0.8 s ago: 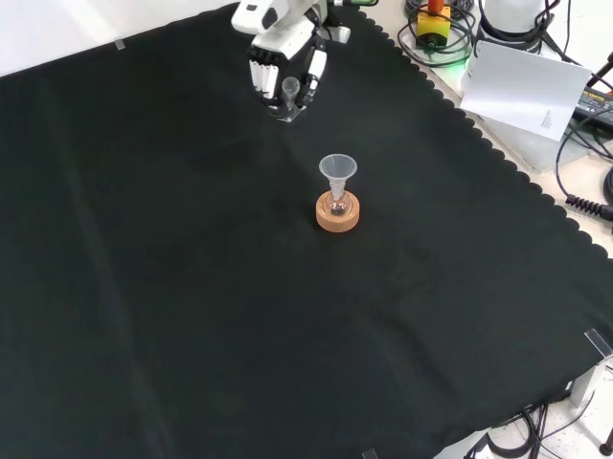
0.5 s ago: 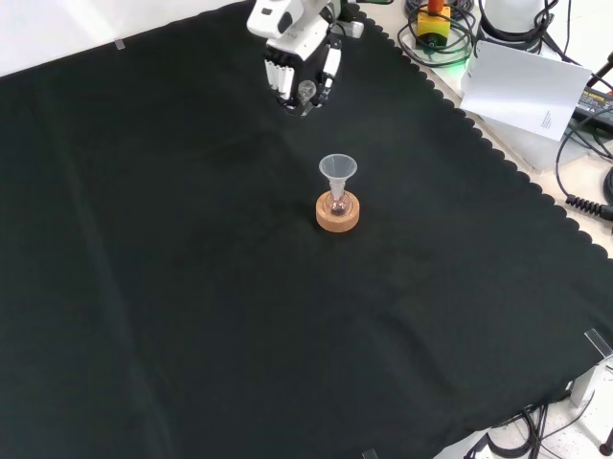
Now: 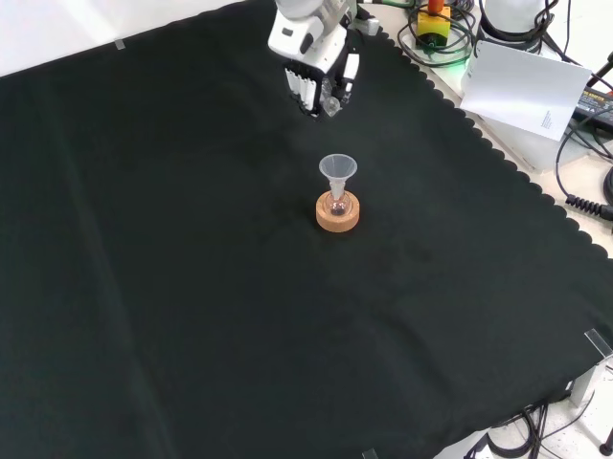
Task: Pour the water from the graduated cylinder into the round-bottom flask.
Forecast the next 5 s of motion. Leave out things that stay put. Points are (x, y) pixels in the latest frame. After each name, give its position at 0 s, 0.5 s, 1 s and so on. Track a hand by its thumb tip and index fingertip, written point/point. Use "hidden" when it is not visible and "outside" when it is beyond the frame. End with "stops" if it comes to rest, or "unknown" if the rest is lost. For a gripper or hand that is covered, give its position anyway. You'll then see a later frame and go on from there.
clear graduated cylinder: (325, 101) (330, 105) (331, 109) (331, 114) (338, 121) (341, 125) (340, 127) (339, 127) stops
white five-fingered robot hand: (341, 103)/(317, 112) (347, 109)/(322, 120) (348, 112)/(323, 125) (348, 115)/(323, 129) (353, 120)/(329, 136) (356, 121)/(333, 139) (354, 121)/(332, 139) (352, 120)/(330, 139) (351, 119)/(329, 137) stops

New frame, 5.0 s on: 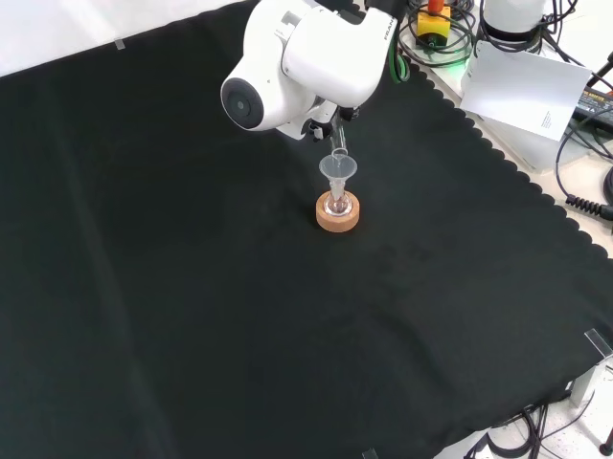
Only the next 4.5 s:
clear graduated cylinder: (335, 126) (336, 127) (337, 127) (338, 127) (337, 124) (336, 120) (334, 114) (326, 102) (319, 94) (320, 97)
white five-fingered robot hand: (348, 117)/(327, 135) (348, 117)/(327, 135) (349, 117)/(328, 135) (350, 117)/(329, 136) (351, 116)/(329, 134) (351, 114)/(327, 131) (350, 111)/(325, 127) (343, 104)/(317, 117) (336, 98)/(310, 106) (334, 99)/(309, 104)

